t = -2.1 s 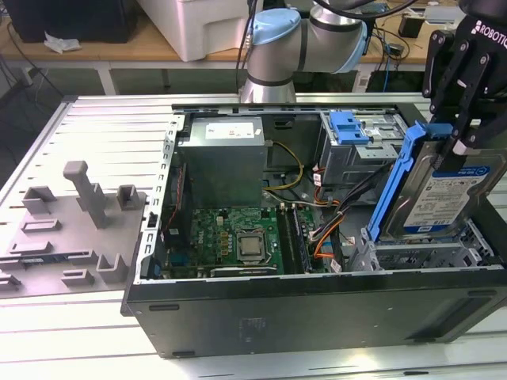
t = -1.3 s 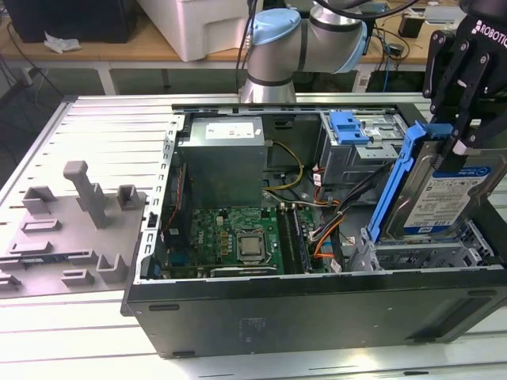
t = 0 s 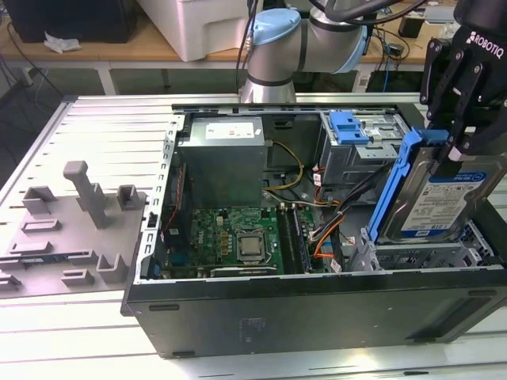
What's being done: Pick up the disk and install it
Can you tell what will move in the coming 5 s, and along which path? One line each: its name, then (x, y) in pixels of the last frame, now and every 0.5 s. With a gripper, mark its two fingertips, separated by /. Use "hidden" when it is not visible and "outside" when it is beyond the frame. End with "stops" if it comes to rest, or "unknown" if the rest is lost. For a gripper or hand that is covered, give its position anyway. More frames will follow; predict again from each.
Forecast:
hard drive in blue caddy: (433, 190) (431, 193) (429, 195) (428, 197) (427, 198) (427, 198) (427, 198) (427, 198) (414, 224) (402, 251) (402, 251)
gripper: (430, 153)/(443, 170) (428, 157)/(440, 173) (427, 159)/(439, 176) (426, 160)/(438, 177) (425, 161)/(437, 178) (425, 161)/(437, 178) (425, 162)/(437, 178) (425, 162)/(437, 179) (422, 156)/(442, 183) stops

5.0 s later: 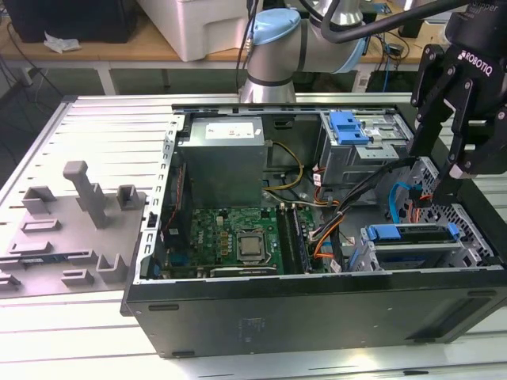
gripper: (421, 153)/(444, 185) (421, 153)/(444, 186) (421, 153)/(444, 186) (424, 153)/(448, 185) (428, 153)/(452, 184) (431, 152)/(456, 183) (437, 152)/(462, 183) (441, 150)/(466, 181) (443, 148)/(468, 178) (446, 147)/(471, 176) (447, 143)/(472, 172)

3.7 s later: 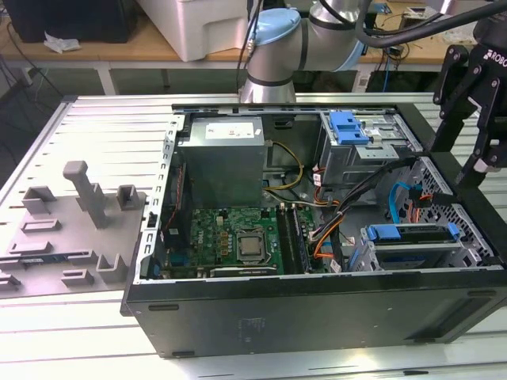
gripper: (441, 149)/(466, 180) (444, 148)/(469, 178) (447, 145)/(472, 175) (448, 142)/(473, 170) (447, 140)/(471, 166) (445, 139)/(469, 164) (445, 139)/(469, 164) (446, 142)/(469, 165) (447, 144)/(470, 167) (445, 148)/(467, 171) (443, 152)/(462, 175)

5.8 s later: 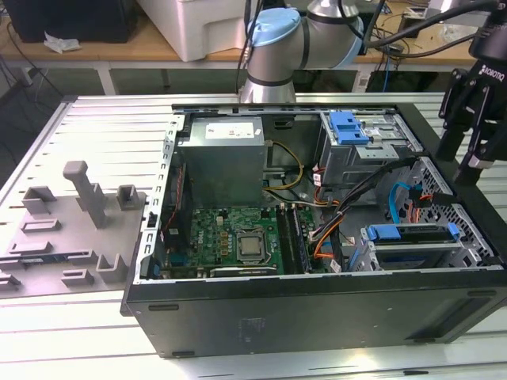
gripper: (446, 157)/(464, 179) (445, 159)/(464, 180) (445, 159)/(465, 179) (444, 159)/(464, 180) (440, 162)/(458, 182) (438, 167)/(456, 186) (436, 170)/(454, 190) (434, 174)/(452, 194) (433, 177)/(451, 196) stops

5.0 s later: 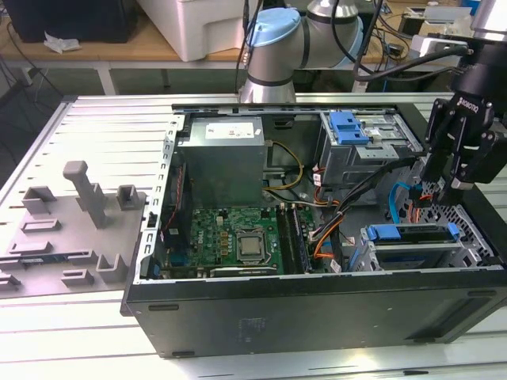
gripper: (432, 179)/(450, 199) (432, 180)/(449, 200) (432, 180)/(449, 200) (432, 180)/(449, 200) (432, 180)/(449, 200) (434, 184)/(446, 198) (438, 190)/(441, 193) stops

